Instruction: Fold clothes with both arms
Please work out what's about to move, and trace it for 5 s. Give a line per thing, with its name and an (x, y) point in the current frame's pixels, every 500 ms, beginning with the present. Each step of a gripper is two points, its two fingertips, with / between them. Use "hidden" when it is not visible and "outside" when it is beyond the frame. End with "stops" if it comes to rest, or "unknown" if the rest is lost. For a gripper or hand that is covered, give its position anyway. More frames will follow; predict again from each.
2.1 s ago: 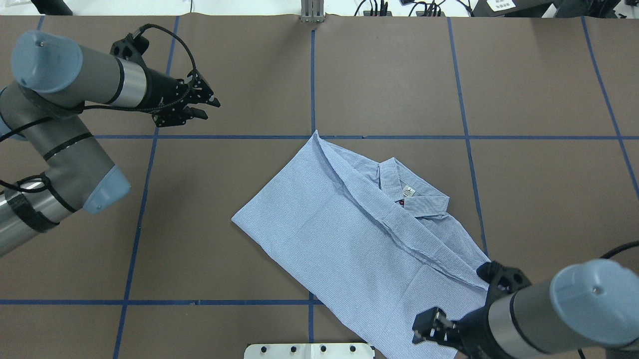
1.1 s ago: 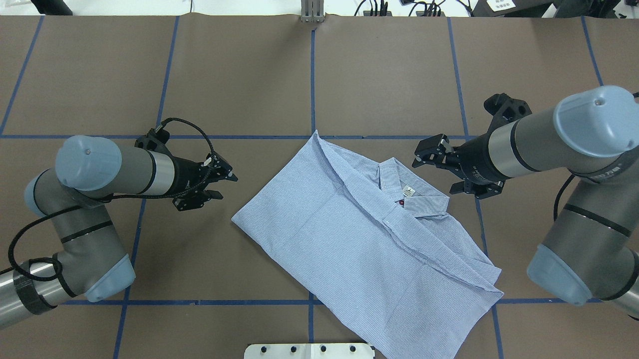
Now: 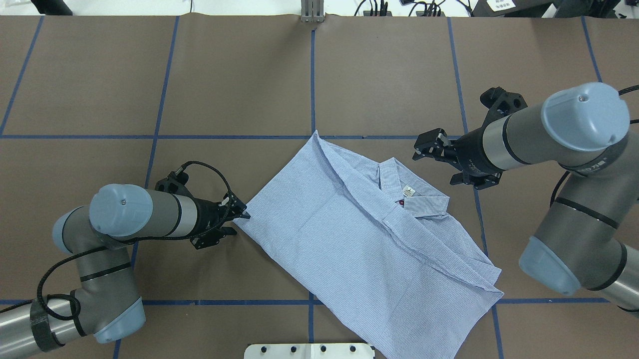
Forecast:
light blue striped shirt: (369, 245) (369, 245) (369, 245) (356, 233) (314, 203) (297, 187) (295, 182) stops
robot's left gripper: (236, 231)/(248, 216) (240, 227)/(245, 221) (246, 221)/(246, 221) (233, 194)/(233, 194) (218, 119)/(218, 119) (228, 81)/(229, 80) (229, 82)/(240, 74) (208, 97)/(219, 89) (188, 105)/(200, 98) stops
robot's right gripper: (416, 157)/(450, 179) (416, 157)/(450, 179) (417, 157)/(451, 179) (417, 157)/(451, 179) (416, 157)/(450, 179) (409, 154)/(443, 177) (372, 164)/(406, 184) (333, 210)/(371, 215) (322, 234)/(360, 225) (317, 245)/(352, 230) (325, 250)/(359, 232)

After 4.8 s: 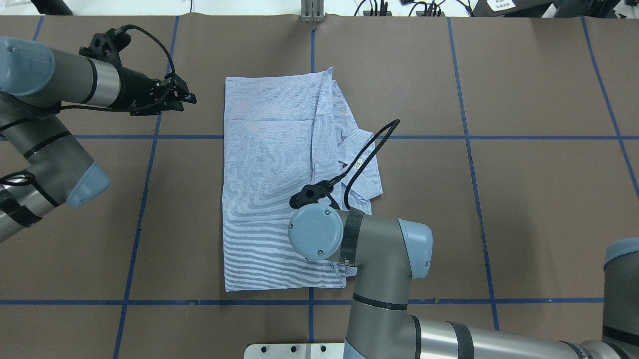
robot's right gripper: (324, 248)/(357, 231) (325, 254)/(358, 236) (337, 263)/(370, 244) (369, 265)/(402, 244) (401, 269)/(434, 248) (359, 257)/(392, 236) (330, 234)/(362, 215) (343, 224)/(375, 205) (384, 215)/(415, 194) (389, 206)/(421, 184) (347, 182)/(379, 164)

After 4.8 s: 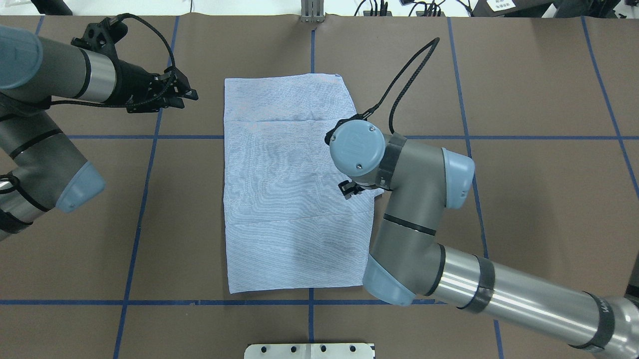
robot's right gripper: (360, 189)/(392, 170) (348, 171)/(380, 154) (360, 172)/(396, 165) (347, 197)/(384, 212) (347, 215)/(372, 244) (348, 234)/(372, 264) (350, 244)/(373, 273) (350, 250)/(371, 276) (348, 250)/(368, 276) (347, 250)/(366, 276) (348, 250)/(365, 272)

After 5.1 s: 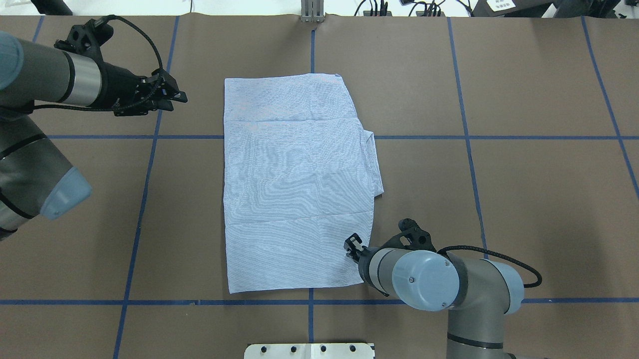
robot's left gripper: (173, 106)/(186, 98) (172, 107)/(185, 99) (171, 112)/(183, 104) (199, 186)/(211, 174) (216, 257)/(230, 244) (222, 278)/(237, 265) (226, 295)/(241, 283) (233, 296)/(243, 289) (241, 292)/(241, 292) (240, 289)/(241, 289) (236, 239)/(236, 239)
robot's right gripper: (349, 252)/(363, 270) (355, 259)/(356, 260) (358, 260)/(358, 261) (359, 265)/(359, 266) (358, 265)/(359, 266) (358, 265)/(359, 266) (359, 266)/(359, 267) (359, 268)/(359, 269) (358, 268)/(359, 269) (359, 266)/(360, 267) (358, 229)/(359, 230)

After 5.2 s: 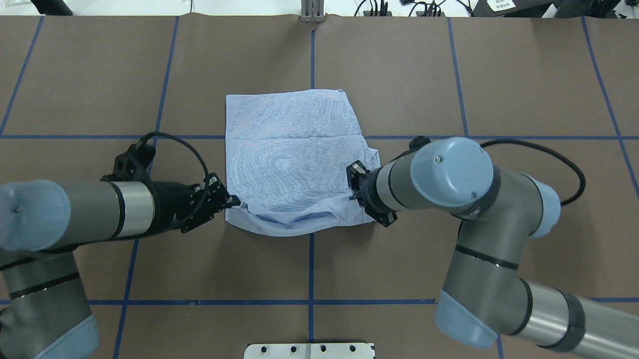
light blue striped shirt: (299, 165) (299, 154) (296, 143) (296, 130) stops
robot's left gripper: (237, 204)/(237, 203) (238, 149)/(239, 148) (233, 110)/(234, 109) (236, 78)/(236, 77) (240, 71)/(240, 70) (236, 72)/(236, 71) (231, 66)/(236, 60) (207, 45)/(218, 34) (141, 47)/(155, 41) (36, 47)/(52, 49) outside
robot's right gripper: (354, 200)/(355, 201) (343, 152)/(344, 153) (333, 115)/(334, 116) (337, 94)/(338, 95) (333, 85)/(334, 86) (338, 84)/(339, 85) (336, 68)/(341, 73) (341, 24)/(367, 49) (395, 18)/(428, 36) (484, 21)/(522, 29) (585, 33)/(622, 32)

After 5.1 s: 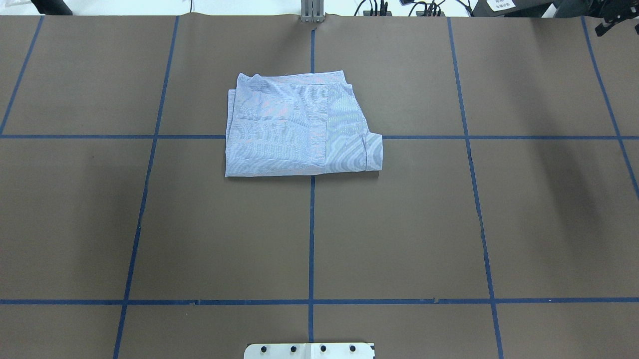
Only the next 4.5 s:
robot's right gripper: (599, 33)/(636, 31) outside outside outside outside outside outside outside outside outside

